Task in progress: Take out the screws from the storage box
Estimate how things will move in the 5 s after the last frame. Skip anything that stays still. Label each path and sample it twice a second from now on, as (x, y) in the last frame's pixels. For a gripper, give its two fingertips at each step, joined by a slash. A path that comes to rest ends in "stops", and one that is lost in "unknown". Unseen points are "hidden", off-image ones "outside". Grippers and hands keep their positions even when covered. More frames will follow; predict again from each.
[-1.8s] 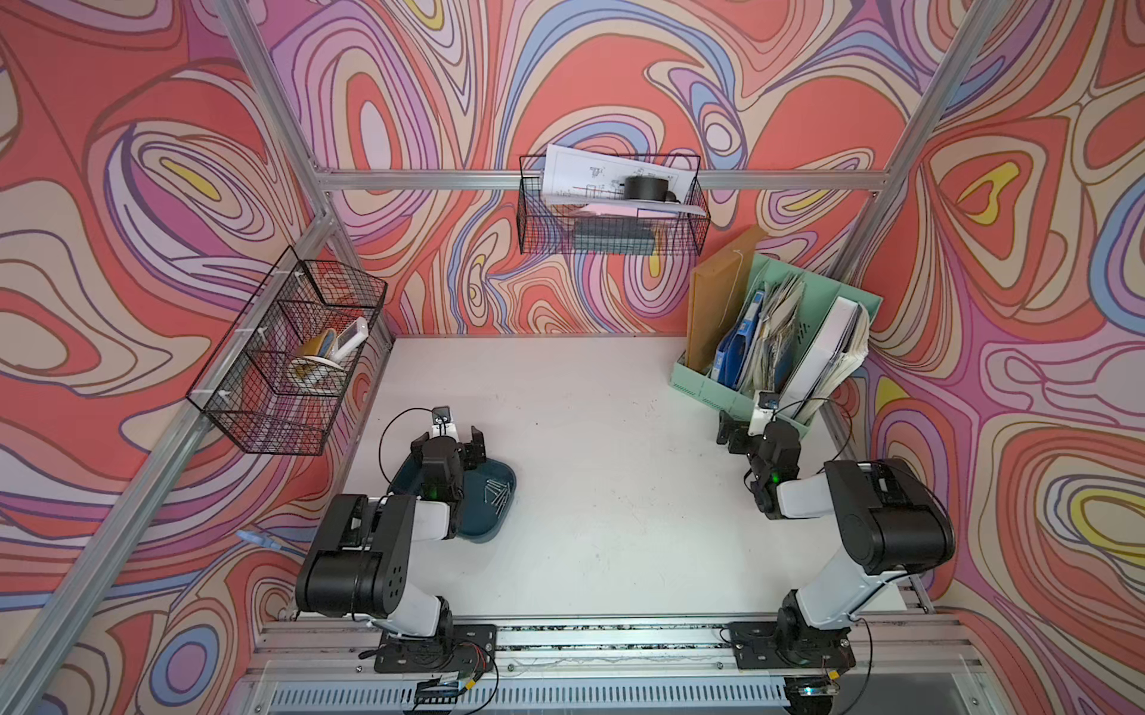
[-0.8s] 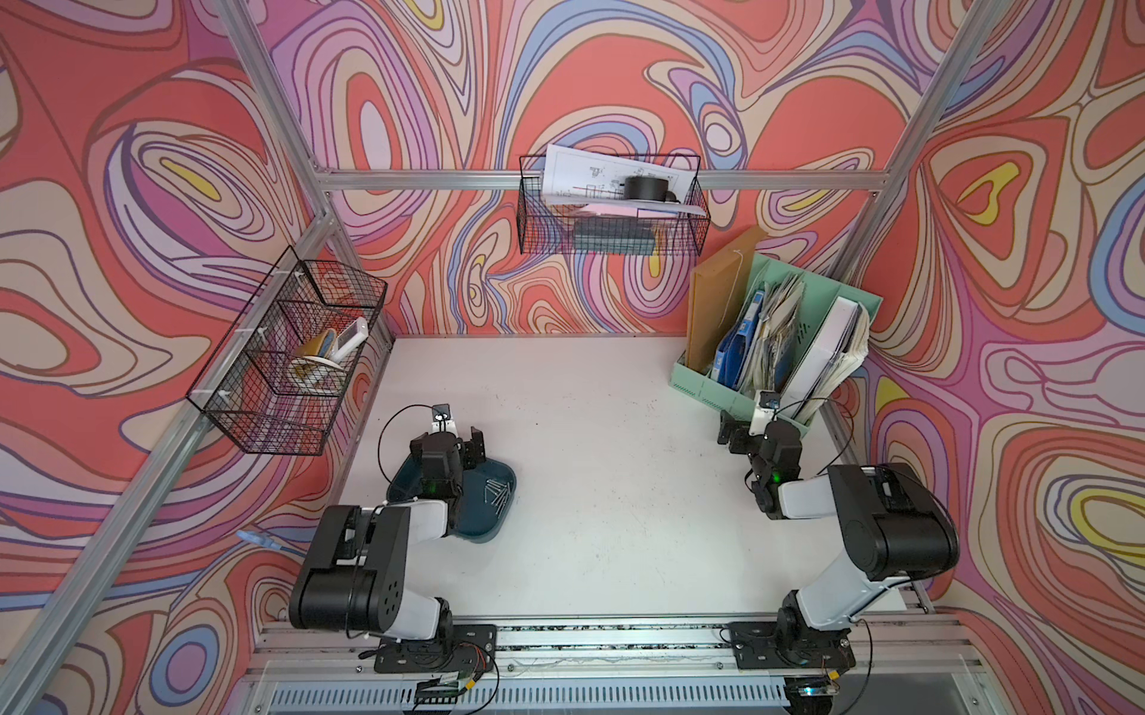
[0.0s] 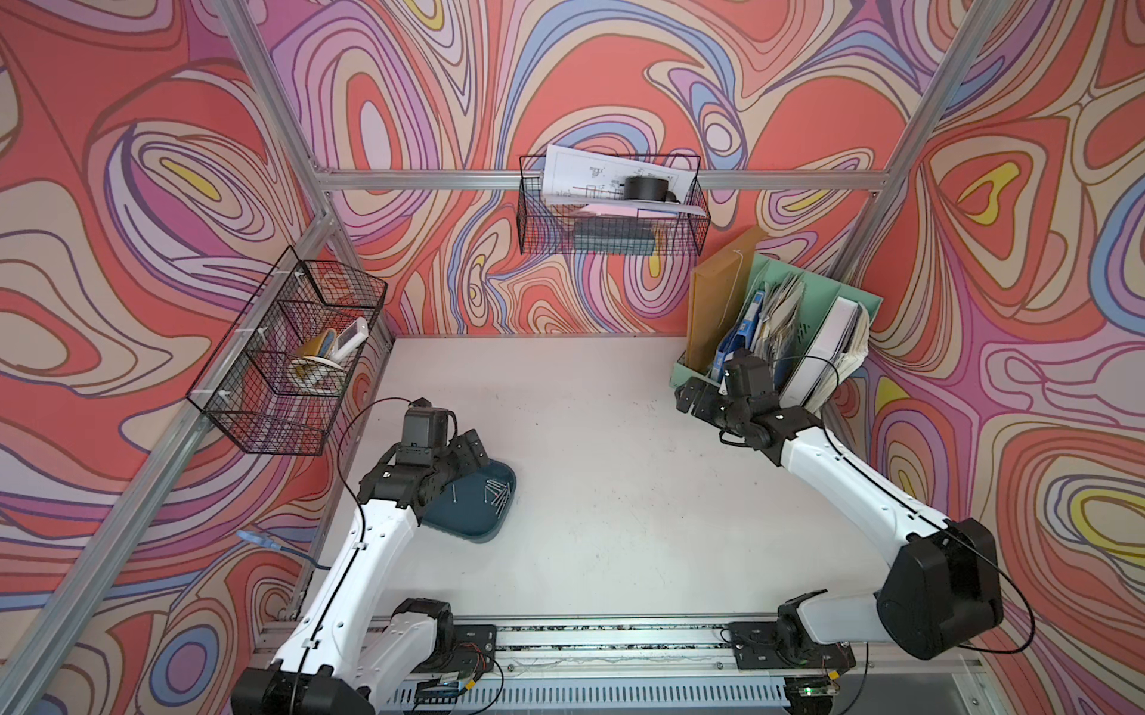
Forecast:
dark teal storage box: (454, 495) (451, 493) (452, 494) (460, 494) (509, 482) (580, 454) (596, 447) stops
small silver screw: (494, 492) hidden hidden hidden hidden hidden (619, 455) stops
small silver screw: (492, 486) hidden hidden hidden hidden (598, 469) (613, 456) stops
small silver screw: (499, 486) hidden hidden hidden hidden hidden hidden (630, 449) (630, 449) (630, 449) hidden
small silver screw: (453, 493) hidden hidden hidden hidden hidden hidden hidden hidden (580, 438) (580, 438)
left gripper: (454, 440)/(476, 433) (501, 506)/(517, 508) (507, 507)/(523, 509) (519, 505)/(535, 507) (564, 490)/(580, 492) (634, 465)/(648, 467) (654, 450)/(670, 452) (655, 443)/(673, 444) (601, 444)/(613, 439) (559, 446)/(567, 435) (564, 449)/(572, 438)
right gripper: (678, 400)/(691, 381) (683, 424)/(694, 402) (686, 432)/(697, 409) (689, 439)/(700, 415) (693, 444)/(703, 420) (703, 455)/(713, 430) (710, 467)/(718, 442) (698, 467)/(707, 445) (654, 452)/(665, 442) (619, 442)/(631, 442) (617, 451)/(629, 451)

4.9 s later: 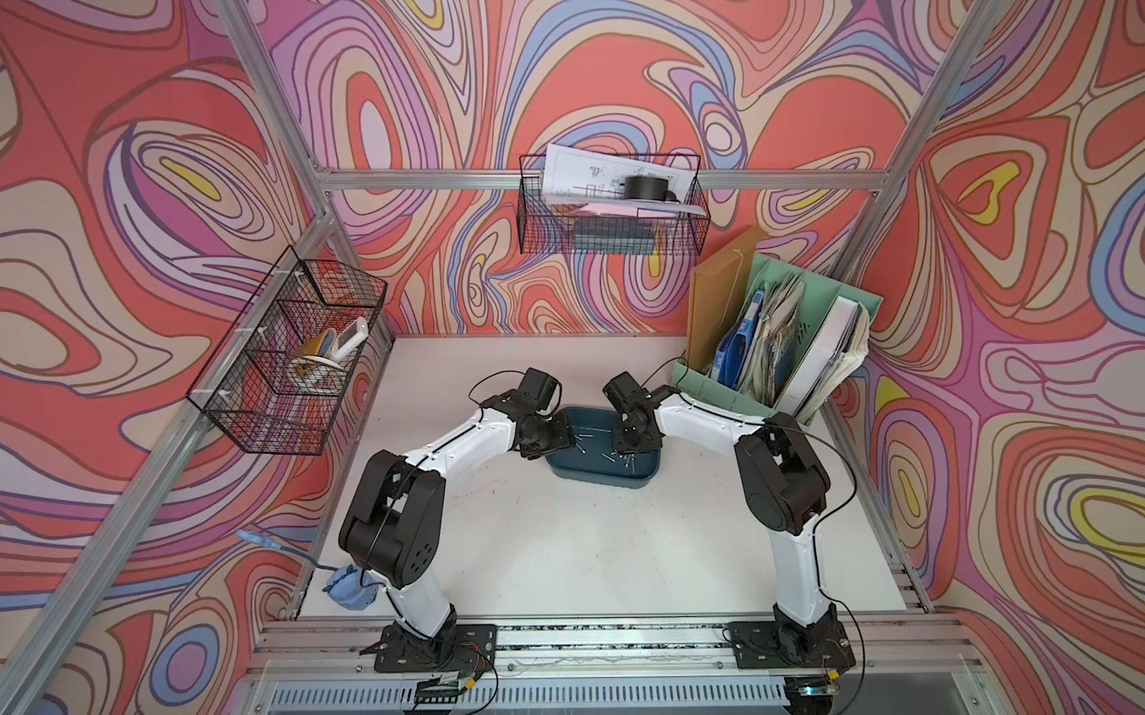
left gripper: (564, 449)/(572, 438) (564, 451)/(572, 440) (564, 454)/(572, 442) (561, 457)/(570, 444) (550, 463)/(559, 449) stops
right gripper: (617, 450)/(630, 450) (615, 452)/(628, 452) (613, 453)/(626, 453) (611, 454)/(624, 454) (608, 454)/(621, 454) (606, 451)/(619, 451) (602, 449)/(615, 449) stops

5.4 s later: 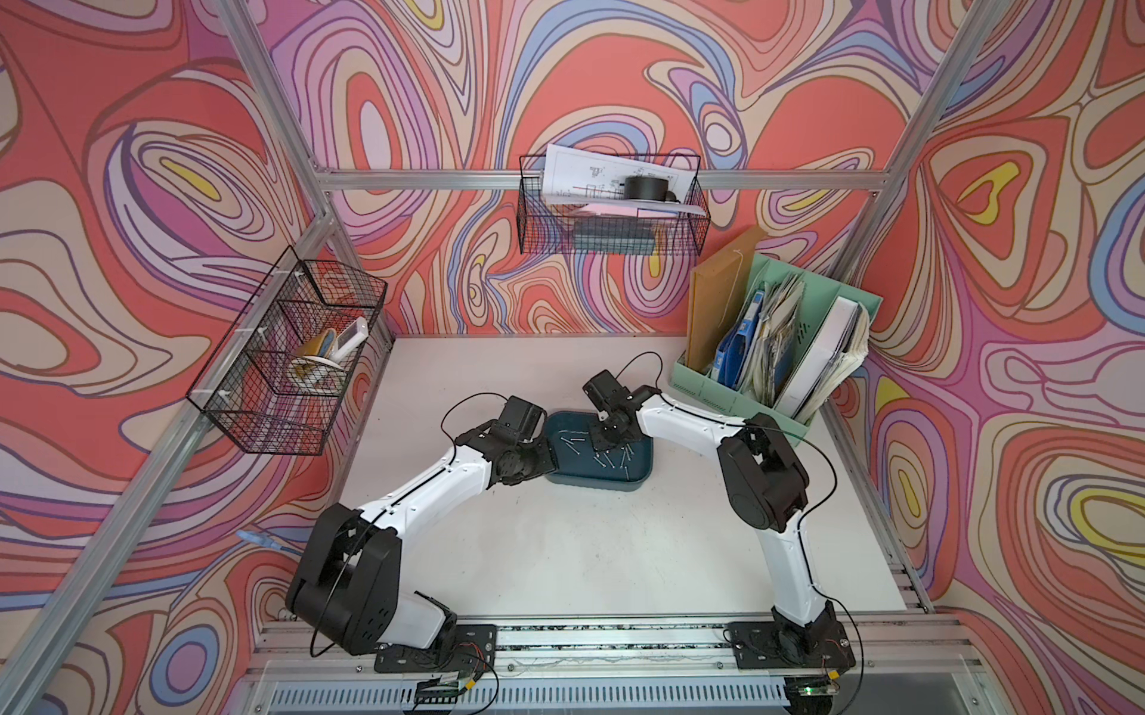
left gripper: (546, 472)/(555, 458) (549, 475)/(558, 461) (554, 486)/(561, 472) (553, 504)/(559, 488) (544, 519)/(550, 501) (538, 530)/(545, 512) (541, 527)/(546, 509) (544, 522)/(549, 504) (546, 511)/(553, 494) (547, 493)/(553, 479) (546, 492)/(551, 477)
right gripper: (598, 449)/(603, 449) (599, 447)/(604, 447) (601, 448)/(606, 448) (592, 471)/(597, 472) (588, 500)/(593, 500) (590, 519)/(595, 519) (588, 505)/(594, 506) (584, 484)/(592, 487) (587, 461)/(596, 464) (608, 447)/(617, 447) (597, 453)/(606, 455)

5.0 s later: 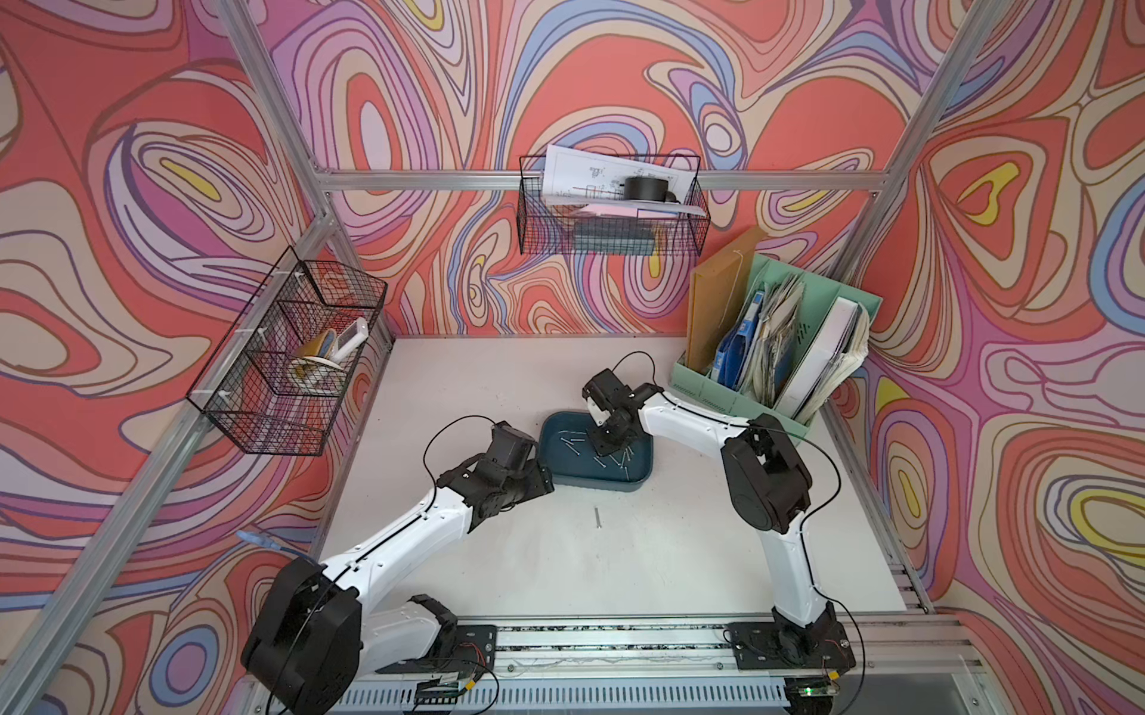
small silver screw: (601, 459) (601, 459) hidden hidden hidden hidden hidden hidden hidden (610, 517) (610, 517)
left gripper: (546, 492)/(551, 477) (546, 495)/(551, 480) (545, 499)/(551, 483) (545, 501)/(552, 485) (549, 503)/(556, 487) (558, 509)/(565, 493) (562, 516)/(569, 499) (562, 519)/(569, 503) (562, 520)/(569, 504) (559, 516)/(566, 500) (558, 511)/(564, 494)
right gripper: (598, 452)/(607, 454) (591, 458)/(600, 459) (588, 459)/(596, 459) (587, 457)/(593, 457) (591, 451)/(597, 451) (605, 479)/(610, 479) (609, 519)/(614, 519) (604, 525)/(609, 525) (601, 526)/(610, 526) (601, 494)/(610, 495) (608, 452)/(616, 453)

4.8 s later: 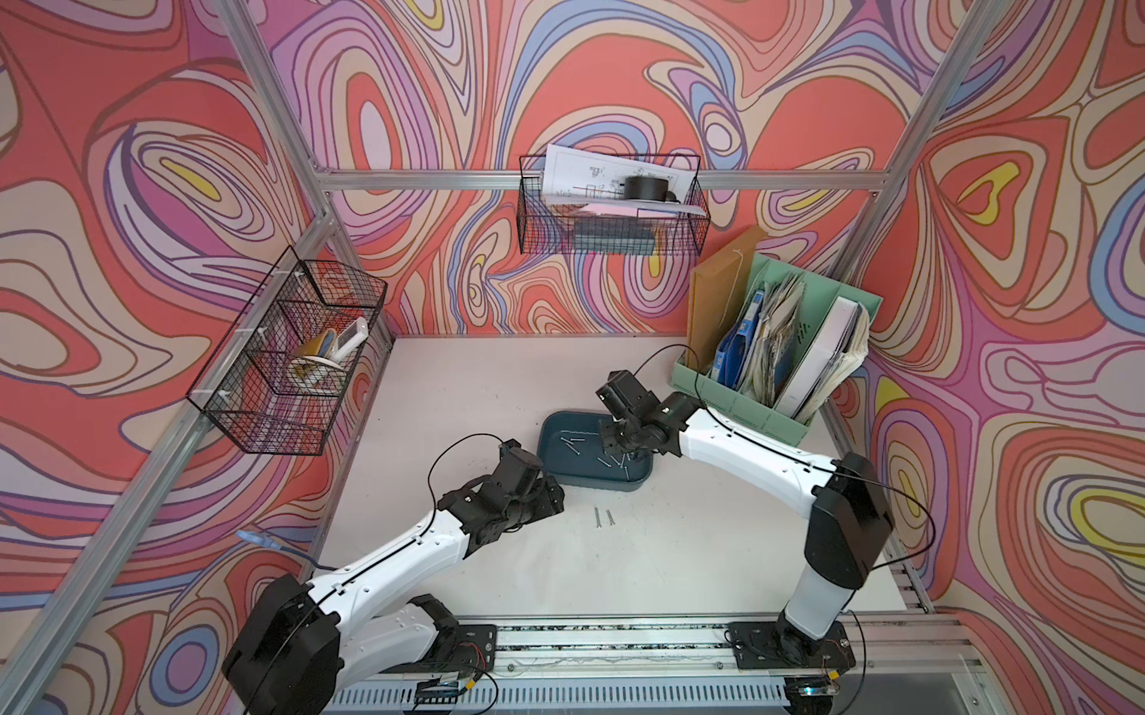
right gripper: (605, 452)/(614, 454) (612, 452)/(621, 452) (610, 452)/(619, 452) (610, 454)/(617, 454) (610, 454)/(616, 454) (608, 451)/(613, 451) (611, 451)/(616, 451) (620, 482)/(626, 482) (627, 512)/(632, 512) (621, 525)/(626, 525) (616, 526)/(623, 526)

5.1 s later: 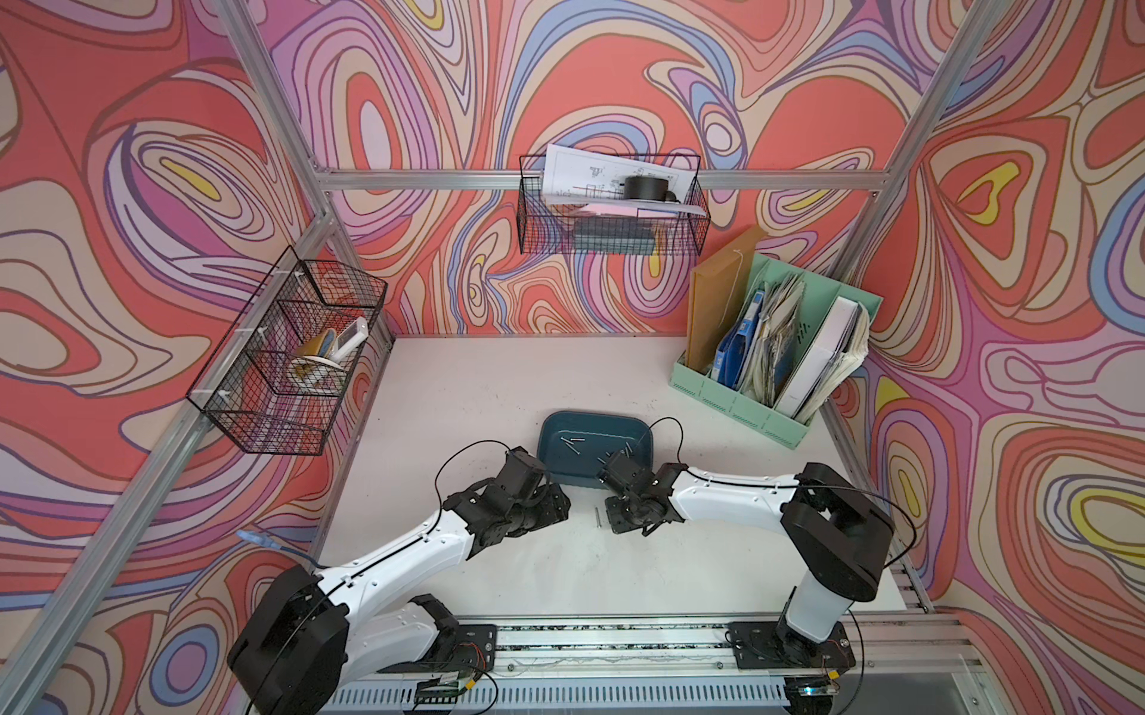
right gripper: (615, 526)/(623, 526) (614, 511)/(623, 513) (579, 442)/(588, 444) (569, 450)/(578, 452) (563, 448)/(572, 448) (562, 447)/(571, 447) (562, 447)/(567, 447) (576, 461)/(581, 461) (591, 462)/(597, 462) (618, 487)/(623, 487) (633, 516)/(638, 516)

